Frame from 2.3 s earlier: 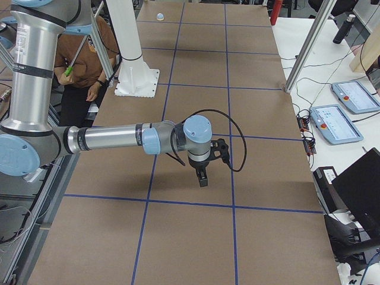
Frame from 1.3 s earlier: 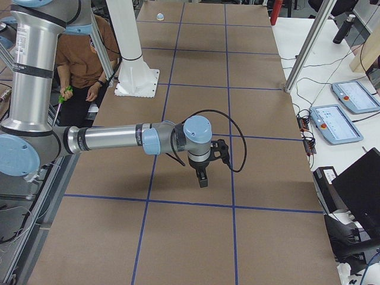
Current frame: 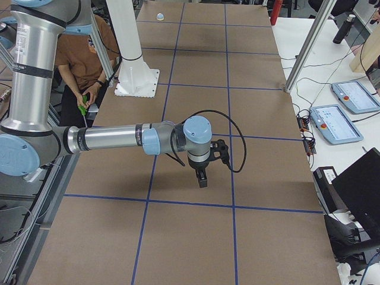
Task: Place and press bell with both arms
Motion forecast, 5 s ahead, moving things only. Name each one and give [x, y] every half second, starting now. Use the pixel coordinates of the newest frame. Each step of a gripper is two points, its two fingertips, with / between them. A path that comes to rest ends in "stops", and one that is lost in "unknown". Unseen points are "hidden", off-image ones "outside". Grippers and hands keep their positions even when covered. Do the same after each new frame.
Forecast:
robot's left gripper: outside outside/[177, 3] [174, 4]/[171, 9] [172, 7]/[170, 12] [171, 11]/[169, 15] [167, 10]/[165, 15] [165, 11]/[163, 16] [166, 12]/[163, 17] [165, 13]/[163, 18] stops
robot's right gripper: [197, 164]/[202, 183] [198, 162]/[204, 181] [199, 161]/[205, 180] [199, 160]/[205, 178] stops

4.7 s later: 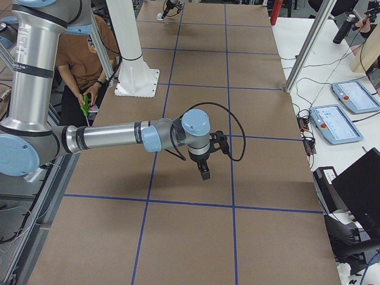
robot's left gripper: [164, 14]/[161, 19] [164, 14]/[160, 19] [163, 15]/[159, 19] [162, 15]/[158, 19] [162, 16]/[158, 20] [162, 16]/[158, 20] [161, 15]/[158, 20] [161, 16]/[157, 20] [158, 16]/[156, 19] [159, 19]/[157, 22] [159, 22]/[157, 25]

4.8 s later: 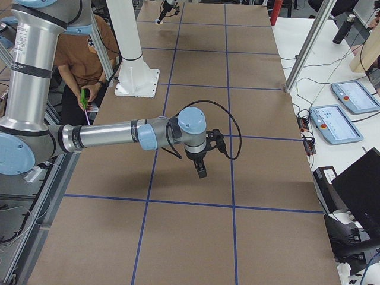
light blue call bell: [159, 21] [161, 26] [168, 30] [176, 35] [184, 39] [191, 54] [198, 70] [203, 82] [202, 83] stops
robot's left gripper: [159, 22]/[157, 24] [160, 26]/[158, 28] [168, 33]/[166, 34] [178, 37]/[177, 38] [188, 43]/[187, 45] [196, 57]/[197, 62] [202, 74]/[205, 80] [202, 80]/[205, 86] [201, 80]/[205, 86] [199, 81]/[203, 87] [198, 81]/[202, 88]
robot's right gripper: [195, 156]/[201, 174] [195, 156]/[201, 175] [195, 158]/[201, 176] [195, 159]/[201, 177] [195, 162]/[200, 181] stops

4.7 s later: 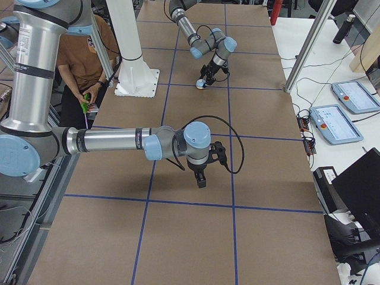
robot's left gripper: [199, 81]/[202, 88] [198, 81]/[202, 88] [199, 81]/[202, 87] [199, 78]/[204, 87] [204, 66]/[210, 73] [209, 47]/[213, 51] [209, 29]/[210, 33] [208, 11]/[207, 16] [207, 5]/[205, 10] stops
robot's right gripper: [194, 164]/[200, 183] [195, 164]/[200, 183] [195, 164]/[200, 183] [195, 164]/[200, 183] [205, 153]/[210, 171] [216, 120]/[219, 136] [214, 91]/[213, 105] [203, 78]/[202, 87] [200, 76]/[200, 76] stops

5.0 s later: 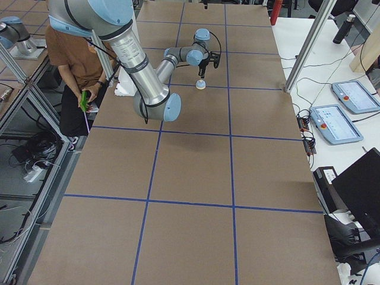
robot's left gripper: [207, 4]/[205, 9] [207, 4]/[205, 9] [207, 3]/[205, 9] [207, 3]/[205, 9] [207, 3]/[205, 9] [205, 2]/[202, 8] [202, 1]/[199, 6] outside/[196, 2] outside/[198, 1] outside outside
robot's right gripper: [202, 78]/[202, 78] [200, 80]/[200, 80] [200, 81]/[200, 81] [200, 82]/[200, 82] [205, 83]/[205, 83] [206, 104]/[206, 104] [205, 138]/[206, 140] [198, 159]/[199, 170] [192, 164]/[193, 183] [190, 168]/[192, 188] [190, 166]/[192, 185]

